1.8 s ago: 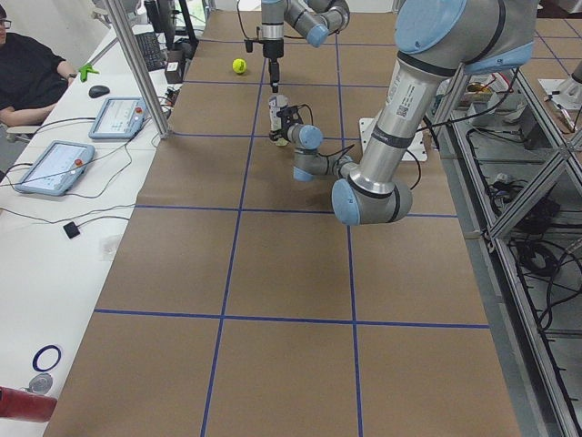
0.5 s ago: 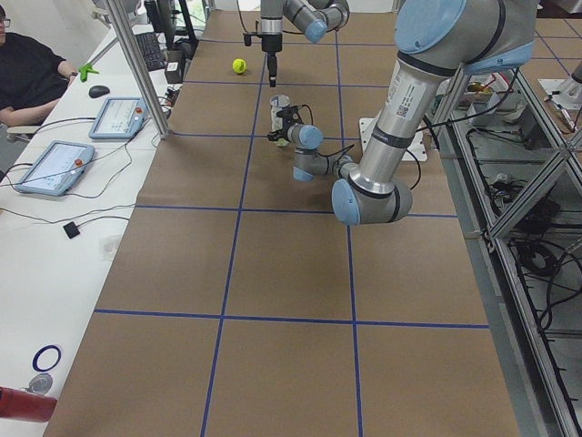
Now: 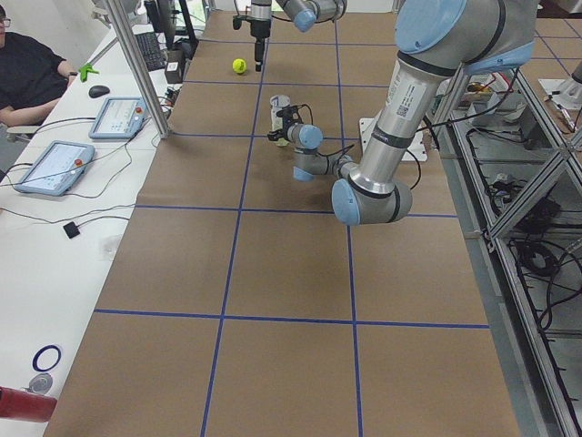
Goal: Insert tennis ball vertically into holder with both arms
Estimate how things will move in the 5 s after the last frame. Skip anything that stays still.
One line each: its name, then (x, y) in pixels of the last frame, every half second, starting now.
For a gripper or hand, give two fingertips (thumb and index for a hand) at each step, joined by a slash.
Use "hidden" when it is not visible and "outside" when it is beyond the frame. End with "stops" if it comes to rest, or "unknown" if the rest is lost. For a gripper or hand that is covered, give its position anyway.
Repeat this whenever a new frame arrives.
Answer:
robot's right gripper: (258, 73)/(260, 66) (244, 56)/(245, 47) (242, 60)/(241, 51) (242, 63)/(241, 54) (242, 63)/(240, 53) (240, 66)/(238, 56) (241, 71)/(239, 60) (241, 73)/(239, 62) (240, 73)/(238, 65) (233, 68)/(231, 61) (224, 60)/(225, 55)

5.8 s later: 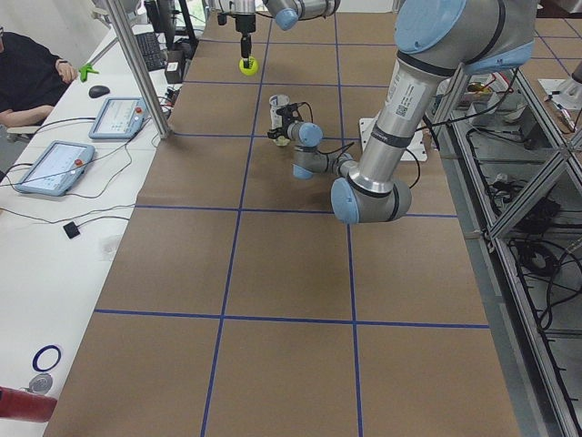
yellow tennis ball: (248, 66) (256, 73) (264, 80) (270, 89) (275, 97) (278, 106) (278, 116) (277, 124) hidden hidden hidden
human hand on the left: (49, 107)/(54, 109) (51, 97)/(55, 101) (53, 87)/(57, 92) (59, 83)/(63, 87) (65, 79)/(69, 83) (69, 76)/(74, 80) stops
robot's left gripper: (271, 131)/(289, 125) (271, 132)/(289, 125) (271, 132)/(289, 125) (271, 132)/(289, 125) (271, 132)/(288, 125) (270, 132)/(288, 125) (270, 132)/(287, 126) (269, 136)/(287, 129) (264, 143)/(283, 136) (262, 144)/(281, 137) (237, 143)/(258, 134)
robot's right gripper: (244, 68)/(246, 65) (255, 80)/(256, 77) (263, 86)/(263, 82) (269, 92)/(269, 88) (272, 94)/(272, 89) (274, 95)/(274, 89) (275, 92)/(276, 86) (277, 88)/(279, 82) (278, 86)/(279, 80) (276, 82)/(278, 76) (265, 65)/(268, 59)

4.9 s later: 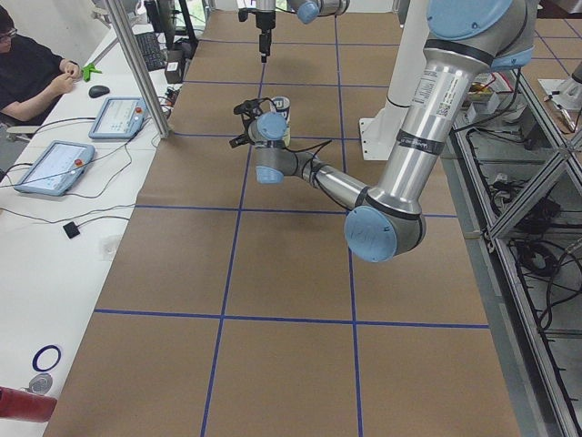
robot's left gripper: (242, 142)/(263, 134) (208, 159)/(228, 144) (208, 187)/(225, 169) (197, 219)/(212, 198) (189, 239)/(208, 218) (203, 273)/(219, 249) (210, 290)/(224, 261) (216, 297)/(228, 267) (221, 309)/(230, 276) stops
robot's right gripper: (267, 68)/(270, 62) (259, 45)/(261, 38) (260, 28)/(259, 20) (265, 26)/(264, 16) (268, 22)/(268, 13) (270, 16)/(270, 8) (275, 12)/(276, 6) (283, 10)/(285, 5) (284, 6)/(286, 0) (286, 3)/outside (286, 2)/outside

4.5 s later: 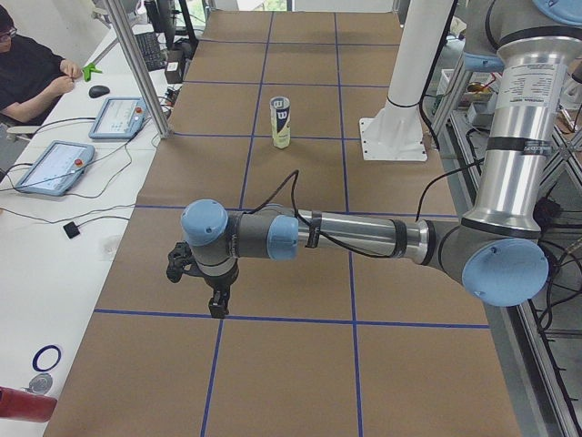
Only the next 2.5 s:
human hand on the left: (70, 77)/(75, 80) (70, 77)/(75, 80) outside outside outside (74, 65)/(90, 60)

